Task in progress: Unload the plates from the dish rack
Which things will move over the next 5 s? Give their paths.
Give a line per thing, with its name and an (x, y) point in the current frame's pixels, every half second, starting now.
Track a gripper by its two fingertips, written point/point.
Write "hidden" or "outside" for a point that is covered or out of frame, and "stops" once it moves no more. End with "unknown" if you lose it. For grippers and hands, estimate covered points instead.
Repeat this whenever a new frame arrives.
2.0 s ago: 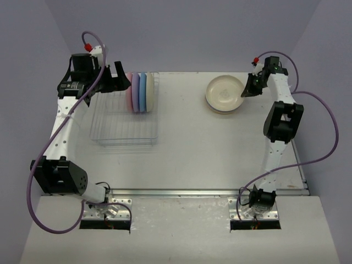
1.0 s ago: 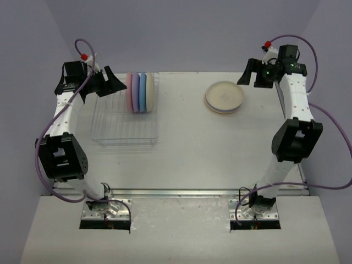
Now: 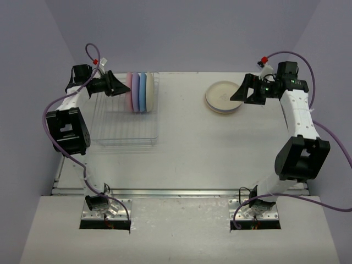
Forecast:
pink plate: (130, 92) (130, 92) (127, 83) (133, 70) (150, 76) (178, 111) (181, 125) (184, 130) (190, 127) (222, 92) (224, 89)
robot's left gripper: (129, 90)/(130, 89) (130, 88)/(130, 88) (125, 78)/(125, 78) (119, 59)/(119, 59) (180, 91)/(180, 91) (178, 144)/(178, 144) (179, 151)/(179, 151) (180, 152)/(180, 152) (179, 134)/(177, 155) (129, 69)/(150, 83) (114, 79)/(135, 83)
robot's right gripper: (232, 98)/(244, 102) (231, 98)/(243, 101) (231, 98)/(243, 101) (231, 96)/(243, 99) (233, 91)/(245, 94) (230, 96)/(243, 99) (205, 116)/(217, 114) (198, 121)/(202, 119) (204, 119)/(204, 119) (243, 91)/(243, 91) (242, 90)/(242, 90)

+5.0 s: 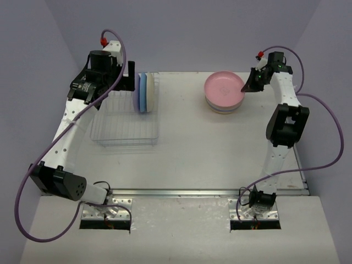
purple plate: (136, 92) (136, 92) (136, 92) (136, 92) (136, 92) (135, 91) (136, 77) (144, 86) (163, 117) (176, 122) (182, 124)
robot's left gripper: (112, 78)/(134, 82) (118, 85)/(139, 89) (114, 85)/(127, 84) (126, 89)/(133, 88) (134, 93)/(137, 92) (137, 88)/(137, 88) (134, 70)/(134, 70) (167, 104)/(167, 104) (162, 141)/(162, 141) (171, 142)/(171, 142) (177, 143)/(177, 143)
robot's right gripper: (242, 90)/(242, 90) (237, 91)/(247, 95) (237, 79)/(250, 84) (230, 101)/(242, 106) (228, 106)/(239, 111) (228, 106)/(238, 111) (228, 106)/(238, 111) (229, 101)/(240, 105) (213, 106)/(226, 105) (199, 120)/(212, 115) (201, 117)/(202, 116)

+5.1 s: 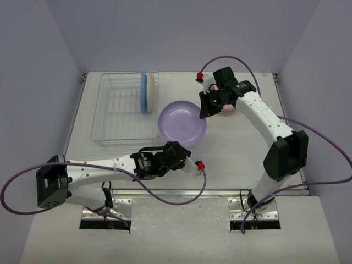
purple plate: (183, 124) (209, 102) (223, 93) stops
blue plate: (143, 92) (143, 92) hidden hidden (143, 92) (143, 92) (143, 92) (143, 92) (144, 92) (144, 89) (143, 73)
robot's left gripper: (178, 142)/(177, 144) (171, 107)/(176, 127) (139, 82)/(158, 96) (132, 93)/(151, 105) (128, 90)/(145, 96) (130, 89)/(138, 89) (139, 91)/(143, 91) (141, 92)/(143, 91) (144, 91)/(145, 91) (145, 85)/(145, 85) (142, 70)/(142, 70)
robot's right gripper: (201, 116)/(201, 116) (232, 96)/(232, 96) (242, 93)/(242, 93) (235, 89)/(247, 90) (239, 74)/(256, 76) (231, 101)/(246, 104) (229, 106)/(243, 109) stops

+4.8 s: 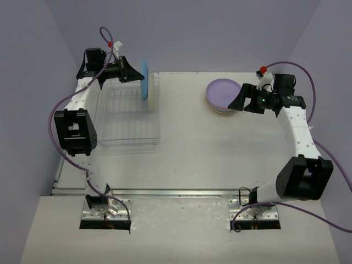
blue plate: (144, 80) (141, 59) (182, 87) (185, 128) (191, 132) (193, 132) (200, 126) (217, 98) (225, 90) stops
robot's left gripper: (144, 77)/(144, 77) (139, 58)/(139, 58) (189, 119)/(189, 119) (177, 152)/(177, 152) (183, 153)/(183, 153) (185, 152)/(185, 152) (190, 138)/(183, 156) (139, 75)/(159, 89) (132, 89)/(152, 99) (126, 85)/(146, 91) (140, 84)/(150, 84)
robot's right gripper: (229, 106)/(243, 109) (229, 106)/(242, 109) (230, 99)/(244, 101) (226, 109)/(239, 109) (215, 122)/(223, 119) (211, 126)/(215, 125) (219, 117)/(219, 117) (244, 84)/(244, 84) (242, 90)/(242, 90) (236, 85)/(250, 89) (237, 86)/(251, 89)

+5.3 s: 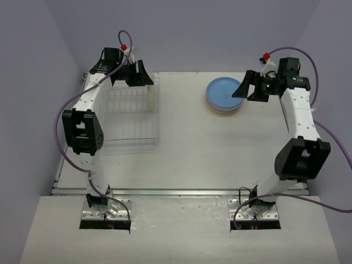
cream plate: (150, 92) (150, 92) (150, 85) (151, 70) (174, 90) (199, 133) (202, 139) (212, 123) (225, 95) (229, 86) (225, 91)
robot's left gripper: (147, 84)/(153, 83) (152, 87)/(155, 86) (153, 84)/(153, 84) (147, 68)/(147, 68) (186, 95)/(186, 95) (184, 157)/(184, 157) (192, 156)/(192, 156) (192, 147)/(184, 161) (156, 92)/(169, 112) (131, 101)/(149, 111) (130, 100)/(149, 109)
robot's right gripper: (233, 95)/(247, 99) (233, 95)/(245, 98) (232, 94)/(244, 98) (232, 91)/(245, 95) (235, 84)/(248, 88) (227, 96)/(242, 92) (211, 124)/(216, 120) (219, 118)/(219, 118) (254, 86)/(254, 86) (246, 83)/(246, 83) (239, 77)/(253, 82)

